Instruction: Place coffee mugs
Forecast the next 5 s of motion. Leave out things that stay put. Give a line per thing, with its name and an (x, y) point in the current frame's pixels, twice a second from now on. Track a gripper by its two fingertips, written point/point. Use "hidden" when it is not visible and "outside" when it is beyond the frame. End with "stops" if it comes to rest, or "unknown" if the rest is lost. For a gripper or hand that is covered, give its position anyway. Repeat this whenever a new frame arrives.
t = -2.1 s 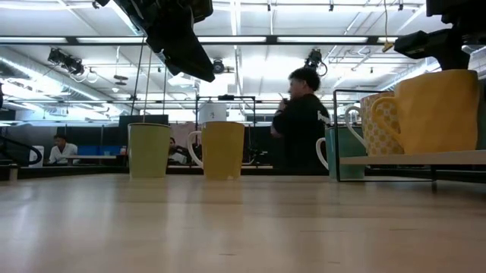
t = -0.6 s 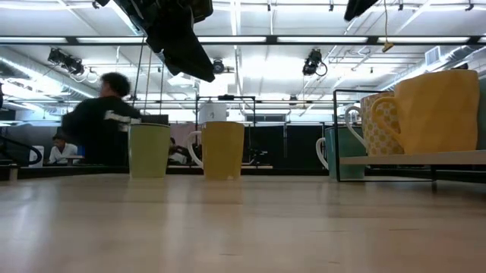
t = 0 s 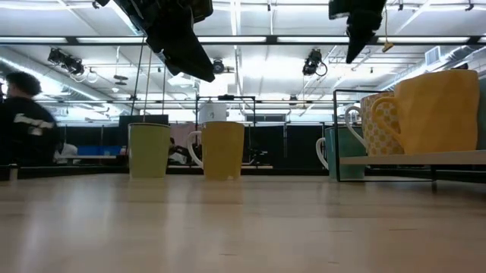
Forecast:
teal mug with white handle: (342, 153) (342, 153) (342, 153) (343, 153) (346, 153) (344, 148) (340, 141) (333, 101) (353, 54) (394, 18) (435, 2)
robot's right gripper: (348, 62)/(348, 62) (355, 91)/(358, 91) (361, 116)/(366, 116) (358, 126)/(364, 126) (360, 134)/(366, 134) (363, 136)/(366, 136) (358, 132)/(358, 132) (341, 90)/(342, 90) (354, 38)/(355, 39) outside outside

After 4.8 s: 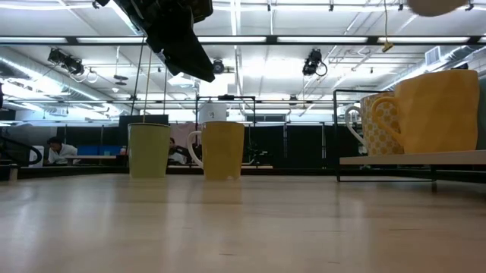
teal mug with white handle: (435, 2) hidden hidden hidden (478, 82) (481, 88) stops
faceted orange-yellow mug: (430, 112) (430, 112) (430, 112) (430, 112) (420, 114) stops

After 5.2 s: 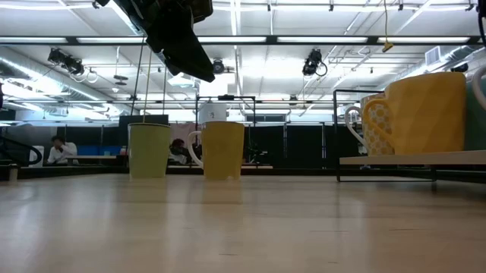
robot's left gripper: (213, 79)/(211, 70) (213, 79)/(211, 70) (213, 79)/(211, 70) (213, 79)/(211, 70) (213, 79)/(211, 70) (235, 62)/(236, 51) (231, 64)/(237, 56) (195, 97)/(203, 93) (205, 122)/(213, 119) (208, 130)/(216, 127) (212, 128)/(221, 125)
robot's right gripper: outside outside outside outside outside outside/(475, 11) outside/(414, 7) (379, 3)/(379, 12) (360, 21)/(360, 28) (356, 30)/(356, 37) (355, 29)/(355, 36)

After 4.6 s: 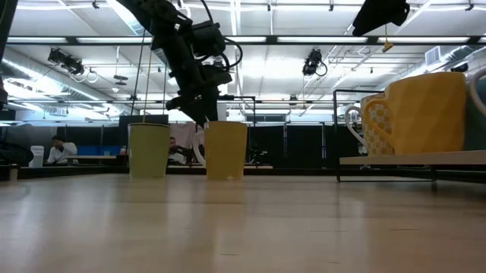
yellow mug with white handle: (222, 150) (224, 150) (226, 150) (241, 144) (283, 102) (295, 110) (304, 118) (303, 129) stops
robot's left gripper: (209, 130)/(217, 127) (215, 128)/(223, 125) (216, 138)/(222, 137) (233, 133)/(234, 132) (264, 97)/(266, 94) (265, 102)/(268, 99) (276, 104)/(279, 100) (279, 104)/(291, 89) (268, 61)/(274, 45) (219, 28)/(217, 13) (217, 32)/(215, 17)
robot's right gripper: (355, 29)/(355, 36) (355, 29)/(355, 36) (355, 28)/(355, 35) (358, 24)/(357, 31) (357, 25)/(357, 33) (352, 20)/(351, 29) (351, 19)/(351, 28) (353, 13)/(352, 24) outside outside/(281, 17) (277, 62)/(272, 73)

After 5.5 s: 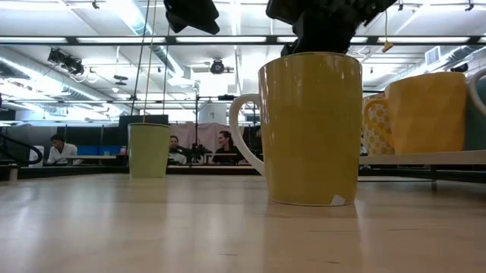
yellow mug with white handle: (303, 129) (321, 106) (339, 83) (376, 54) (471, 10) hidden hidden hidden hidden hidden hidden
robot's left gripper: (217, 32)/(215, 18) (217, 32)/(216, 18) (218, 32)/(216, 17) (218, 31)/(217, 17) (218, 31)/(217, 17) (225, 25)/(224, 10) stops
robot's right gripper: (282, 86)/(276, 94) (284, 98)/(279, 104) (282, 109)/(281, 110) (341, 42)/(339, 44) outside outside outside outside outside outside outside

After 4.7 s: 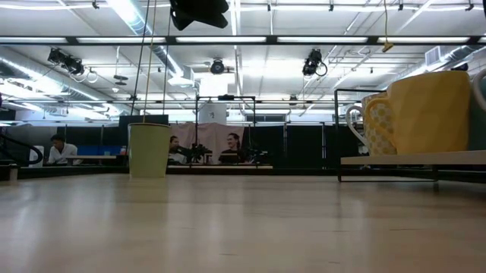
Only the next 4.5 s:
robot's left gripper: (225, 25)/(226, 10) (225, 25)/(226, 10) (225, 25)/(226, 10) (225, 25)/(226, 10) (229, 40)/(231, 29) (196, 95)/(201, 93) (162, 110)/(168, 109) (151, 118)/(156, 117) (143, 130)/(148, 130) (136, 140)/(141, 141)
robot's right gripper: outside outside outside outside outside outside (333, 16)/(327, 23) (304, 39)/(299, 46) (301, 39)/(296, 46) (300, 38)/(295, 45)

